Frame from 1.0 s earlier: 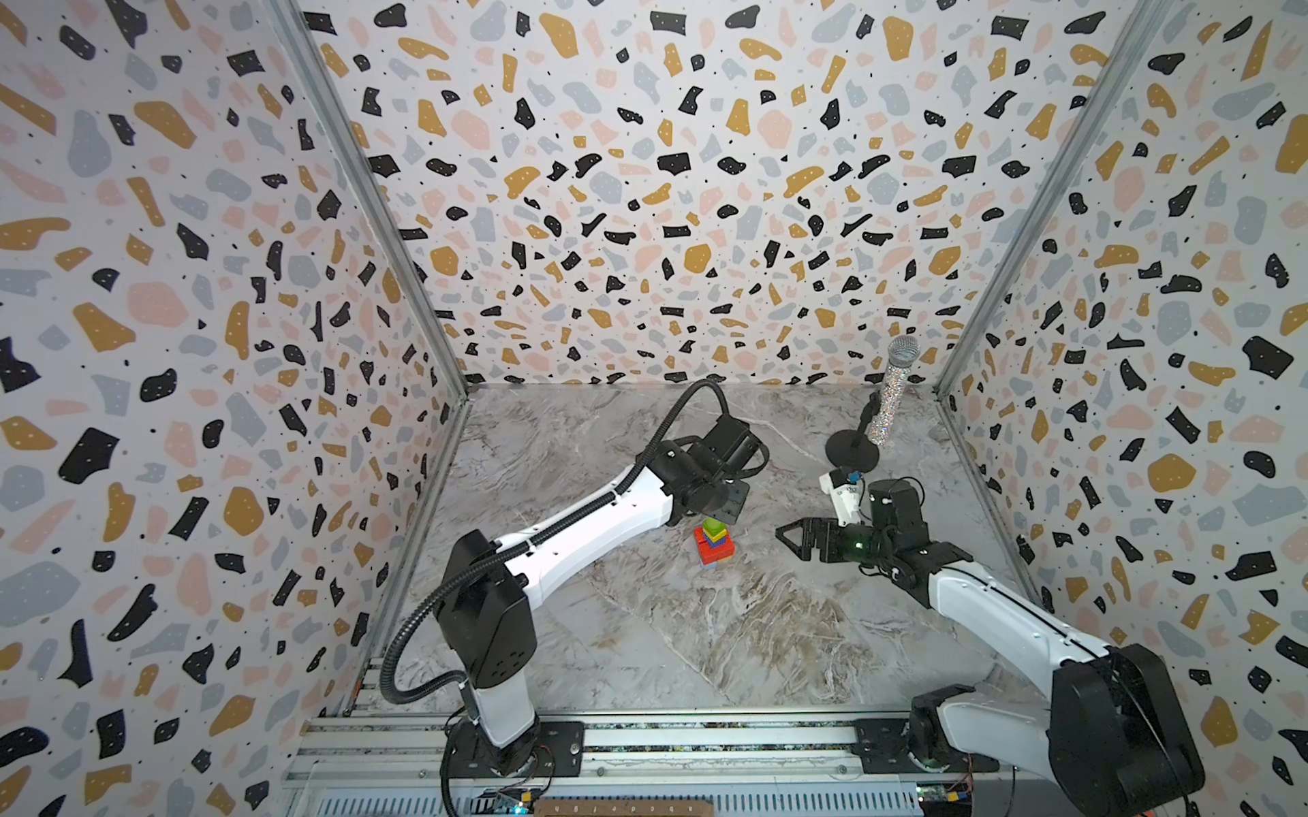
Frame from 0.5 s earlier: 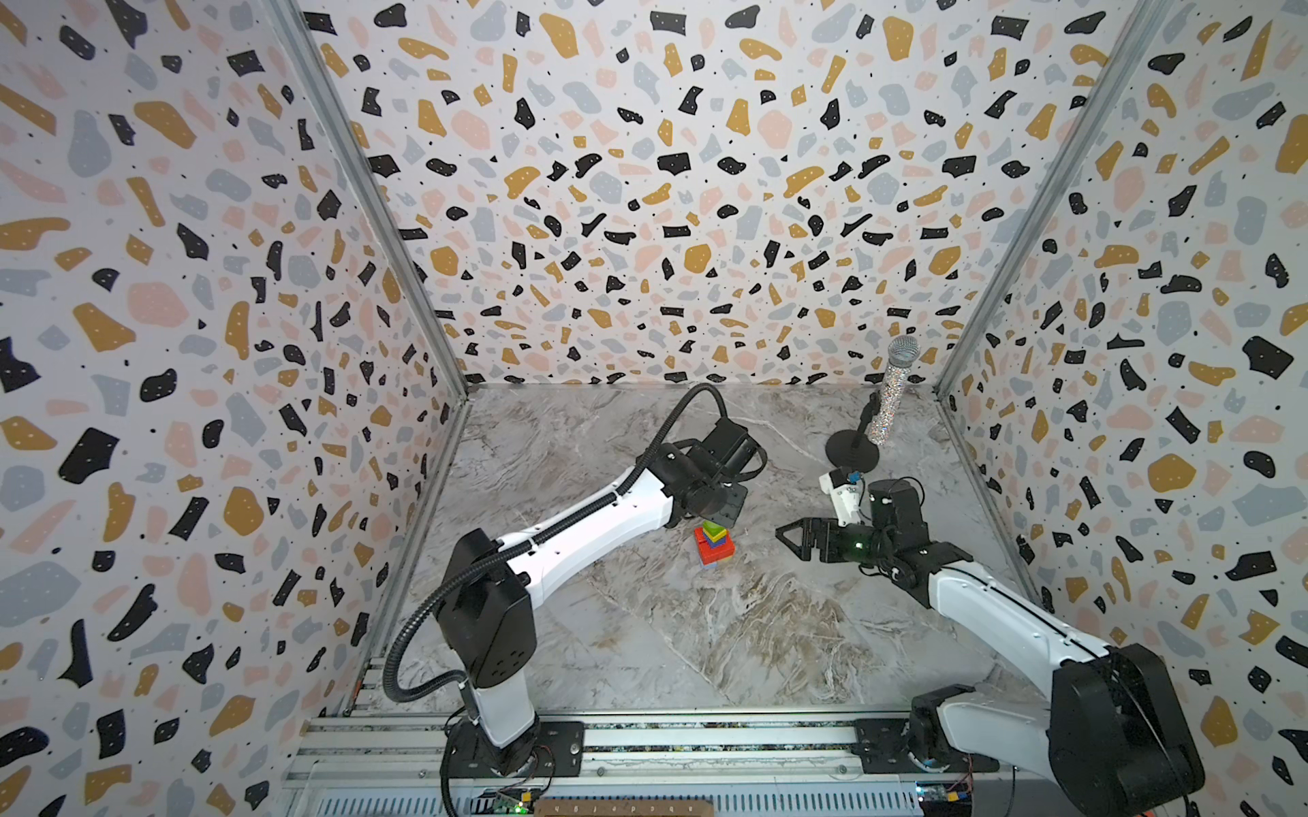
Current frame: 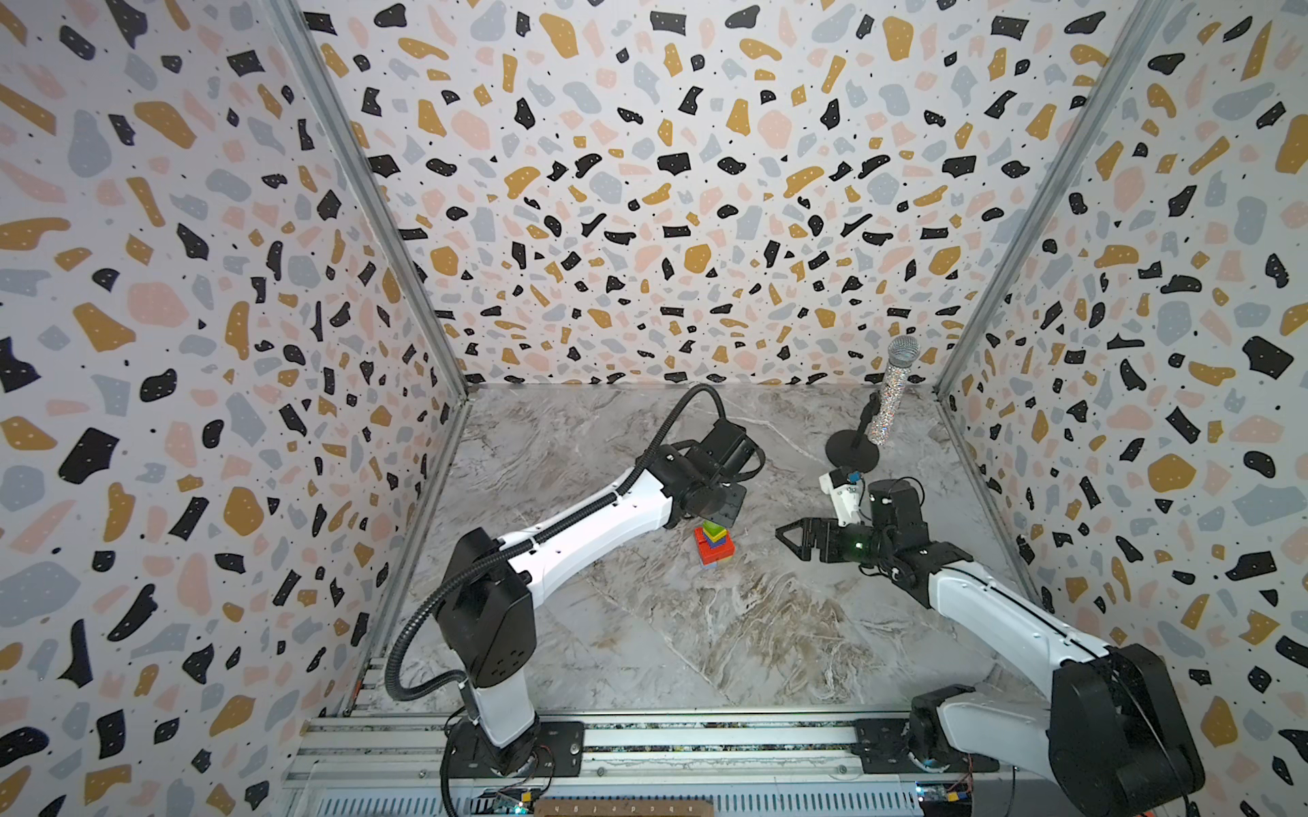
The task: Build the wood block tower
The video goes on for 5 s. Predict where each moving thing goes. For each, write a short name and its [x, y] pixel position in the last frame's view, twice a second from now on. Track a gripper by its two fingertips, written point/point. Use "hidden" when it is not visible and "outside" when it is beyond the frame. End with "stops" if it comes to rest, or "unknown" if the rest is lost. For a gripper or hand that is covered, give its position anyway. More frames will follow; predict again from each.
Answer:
robot's left gripper: [714, 497]/[727, 502] [712, 498]/[725, 503] [713, 498]/[726, 503] [714, 499]/[727, 504] [714, 499]/[727, 504] [710, 498]/[730, 505] [698, 486]/[735, 500] [622, 430]/[683, 434] [477, 493]/[535, 470] [454, 535]/[506, 512] [472, 529]/[522, 506]
robot's right gripper: [778, 533]/[811, 533] [778, 533]/[811, 533] [778, 533]/[811, 533] [778, 533]/[811, 533] [778, 533]/[811, 533] [778, 533]/[811, 533] [778, 533]/[811, 533] [799, 509]/[838, 507] [839, 528]/[887, 523] [859, 516]/[914, 520] [868, 503]/[925, 509]

